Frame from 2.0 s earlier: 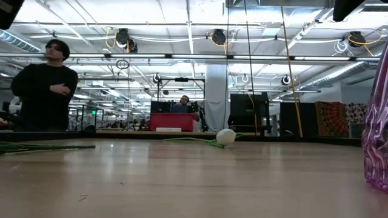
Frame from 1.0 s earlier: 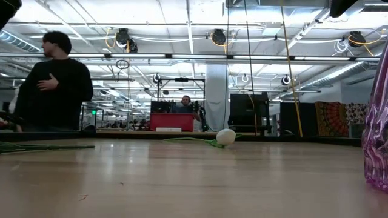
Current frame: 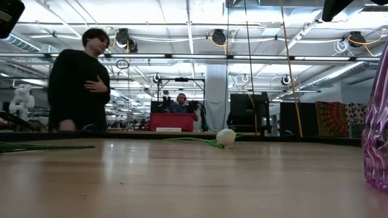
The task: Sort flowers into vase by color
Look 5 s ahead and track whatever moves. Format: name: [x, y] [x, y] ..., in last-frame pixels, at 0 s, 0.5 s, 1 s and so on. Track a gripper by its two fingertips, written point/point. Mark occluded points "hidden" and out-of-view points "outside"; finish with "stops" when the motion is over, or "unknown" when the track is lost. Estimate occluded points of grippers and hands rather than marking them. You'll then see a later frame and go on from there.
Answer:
purple flower bunch with green stem: [18, 147] [18, 147] [18, 147] [18, 147] [18, 147] [18, 147] [20, 148] [18, 132] [32, 123] [56, 122] [106, 113]
robot's left gripper: outside outside outside outside outside outside outside outside [3, 108]/[3, 107] [68, 111]/[68, 112] [141, 94]/[141, 94]
robot's right gripper: [326, 21]/[326, 21] [326, 21]/[326, 21] [326, 22]/[326, 22] [321, 22]/[321, 22] [318, 22]/[318, 22] [318, 21]/[318, 21] [315, 18]/[315, 18] [314, 18]/[314, 18] [313, 19]/[313, 19] [313, 19]/[313, 19] [307, 19]/[307, 19]

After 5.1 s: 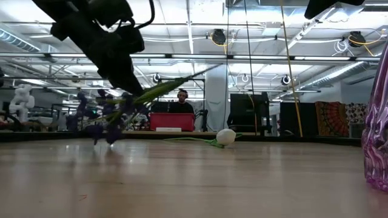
purple flower bunch with green stem: [124, 109] [157, 136] [160, 137] [160, 137] [160, 137] [160, 137] [165, 137] [197, 55] [292, 26] hidden hidden
robot's left gripper: [145, 95]/[145, 95] [173, 79]/[170, 77] [159, 71]/[154, 68] [133, 70]/[131, 63] [126, 65]/[124, 55] [126, 65]/[125, 55] [125, 65]/[124, 54] [125, 65]/[124, 55] [125, 65]/[124, 54] [125, 65]/[125, 54] [132, 57]/[131, 45]
robot's right gripper: [307, 19]/[307, 19] [304, 20]/[304, 20] [284, 35]/[284, 35] [215, 56]/[215, 56] [211, 104]/[211, 105] [212, 138]/[211, 138] [220, 155]/[220, 155] [234, 75]/[234, 75] [269, 16]/[269, 16] outside outside

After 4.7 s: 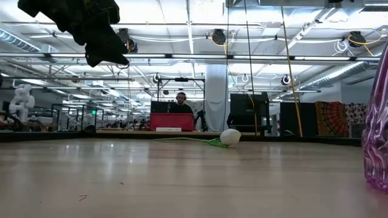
robot's left gripper: [127, 63]/[126, 52] [132, 57]/[131, 45] [132, 57]/[131, 45] [132, 57]/[131, 45] [132, 57]/[131, 45] [132, 57]/[131, 45] [132, 57]/[131, 45] [133, 57]/[132, 46] [140, 54]/[139, 42] [136, 58]/[132, 45] [136, 58]/[132, 45]

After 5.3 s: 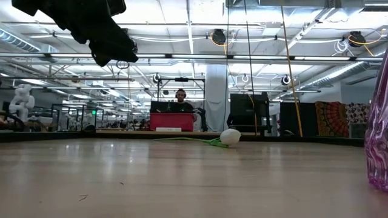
purple glass vase: [380, 129] [380, 129] [380, 129] [384, 133] [380, 129] [378, 126] [373, 117] [368, 108] [366, 107] stops
robot's right gripper: outside outside outside outside outside outside outside outside outside outside [358, 61]/[354, 68]

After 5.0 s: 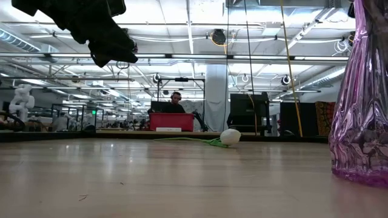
white tulip with green stem: [220, 139] [220, 139] [220, 139] [220, 139] [221, 139] [219, 124] [213, 84] hidden hidden hidden hidden
robot's left gripper: [135, 59]/[132, 46] [143, 71]/[145, 64] [167, 80]/[165, 79] [192, 115]/[186, 117] [198, 134]/[191, 137] [176, 142]/[176, 142] [164, 109]/[164, 109] [144, 29]/[144, 29] outside outside outside
robot's right gripper: [358, 61]/[354, 68] [349, 96]/[349, 96] [347, 111]/[347, 111] [335, 108]/[335, 108] [334, 107]/[334, 107] [329, 104]/[329, 104] [326, 102]/[326, 102] [322, 96]/[322, 96] [319, 92]/[319, 92] [319, 90]/[319, 90] [312, 85]/[312, 85]

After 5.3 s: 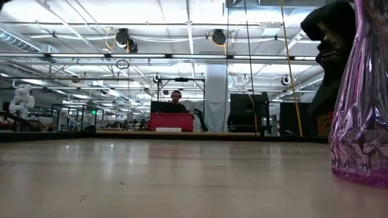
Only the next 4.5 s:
robot's right gripper: [310, 112]/[310, 112] [313, 126]/[313, 126] [307, 117]/[307, 118] [307, 117]/[307, 117] [299, 117]/[299, 117] [295, 115]/[295, 115] [290, 115]/[290, 115] stops

